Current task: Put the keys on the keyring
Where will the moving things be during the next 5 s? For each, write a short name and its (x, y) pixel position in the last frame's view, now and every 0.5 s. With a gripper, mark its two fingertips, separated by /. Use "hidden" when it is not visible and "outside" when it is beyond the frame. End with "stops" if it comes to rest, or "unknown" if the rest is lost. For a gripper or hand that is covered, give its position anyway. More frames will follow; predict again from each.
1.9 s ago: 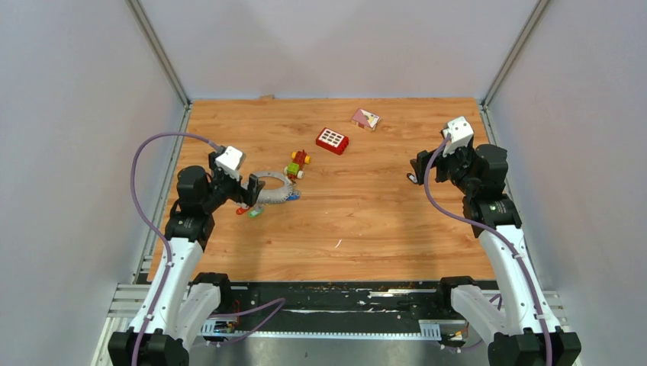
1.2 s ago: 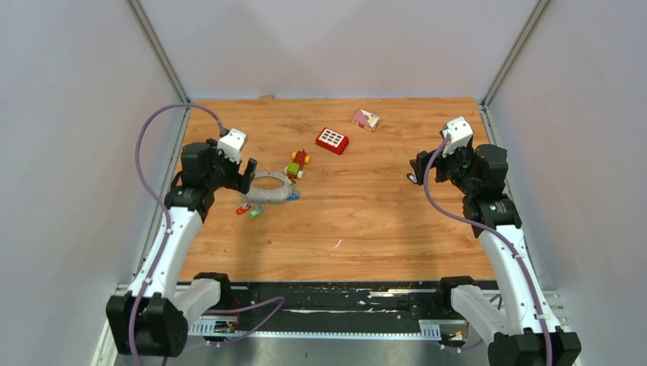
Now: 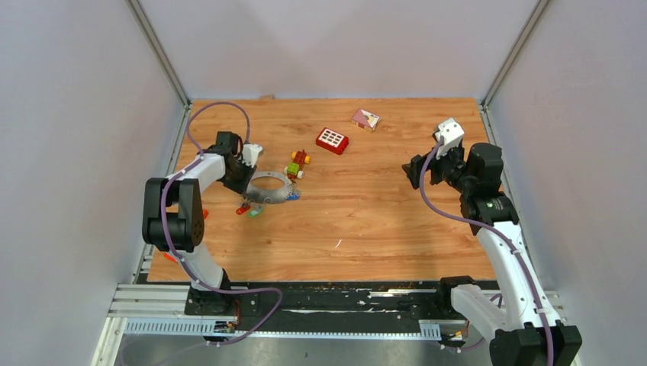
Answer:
large metal keyring with tagged keys: (270, 190) (272, 189) (285, 189) (309, 212) (325, 213) (335, 215) (333, 216) stops
robot's left gripper: (240, 191)/(244, 193) (242, 194)/(242, 194) (270, 177)/(270, 177) (308, 193)/(308, 193) (331, 196)/(331, 196) (335, 197)/(335, 197) (335, 197)/(335, 197) (334, 198)/(334, 198) (333, 203)/(333, 204) stops
robot's right gripper: (403, 165)/(431, 149) (402, 166)/(430, 149) (395, 172)/(418, 152) (360, 195)/(368, 170) (338, 205)/(338, 184) (337, 201)/(337, 188) (334, 201)/(334, 194) stops

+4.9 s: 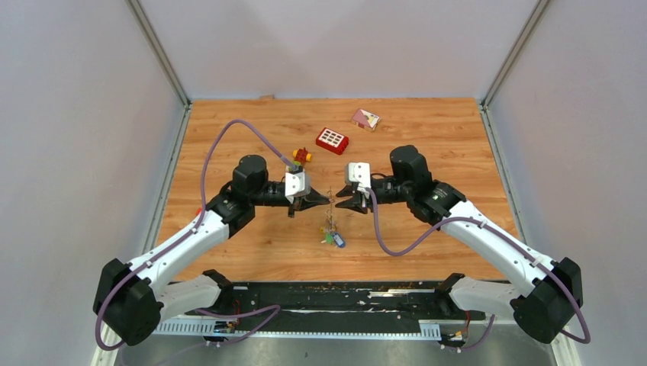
robot's left gripper: (330, 202)/(330, 202) (330, 204)/(330, 204) (330, 199)/(330, 208) (327, 188)/(327, 202) (332, 196)/(332, 203) (333, 201)/(333, 201) (329, 200)/(329, 200) (326, 207)/(326, 207) (327, 208)/(327, 208) (324, 197)/(324, 204) (330, 194)/(330, 204)

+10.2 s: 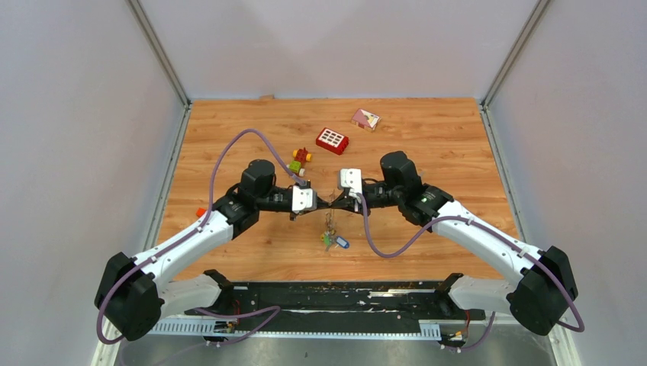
key with black tag: hidden hidden hidden (412, 179) (412, 179) (412, 179) hidden hidden hidden (407, 185) (375, 179)
robot's right gripper: (330, 206)/(330, 205) (329, 206)/(329, 205) (335, 209)/(337, 188) (380, 179)/(389, 161) (400, 168)/(411, 155) (407, 174)/(415, 165) (412, 183)/(417, 172) (414, 184)/(417, 177) (414, 183)/(415, 181) (407, 183)/(407, 183) (379, 172)/(380, 171)

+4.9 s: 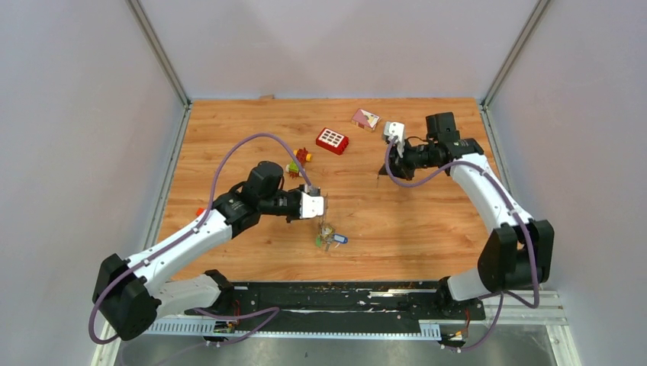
key with black tag: (379, 176) (343, 200) (336, 207) (330, 211) stops
robot's right gripper: (380, 172)/(380, 171) (345, 191)/(346, 190) (334, 201)/(334, 200) (331, 206)/(331, 206) (325, 201)/(325, 201) stops

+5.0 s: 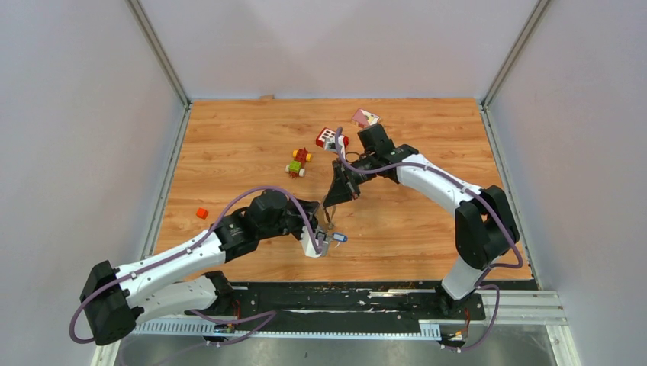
large metal keyring with tagged keys: (328, 220) (328, 220) (328, 220) (328, 219) (328, 219) (328, 216) (332, 211) (339, 205) (343, 216) stops
key with black tag: (327, 214) (326, 213) (326, 212) (328, 212) (328, 212) (330, 208) (335, 203) (342, 197) (348, 206) stops
robot's left gripper: (319, 205)/(319, 205) (319, 206)/(319, 206) (319, 205)/(319, 205) (319, 204)/(319, 204) (319, 204)/(319, 204) (321, 202)/(321, 202) (328, 198)/(328, 198) (339, 193)/(339, 193) (344, 201)/(344, 201) stops
robot's right gripper: (324, 205)/(324, 204) (324, 204)/(324, 204) (326, 203)/(326, 202) (328, 202)/(328, 202) (328, 202)/(328, 202) (330, 199)/(330, 199) (337, 197)/(337, 192) (350, 198)/(349, 189) (348, 203)/(348, 193) stops

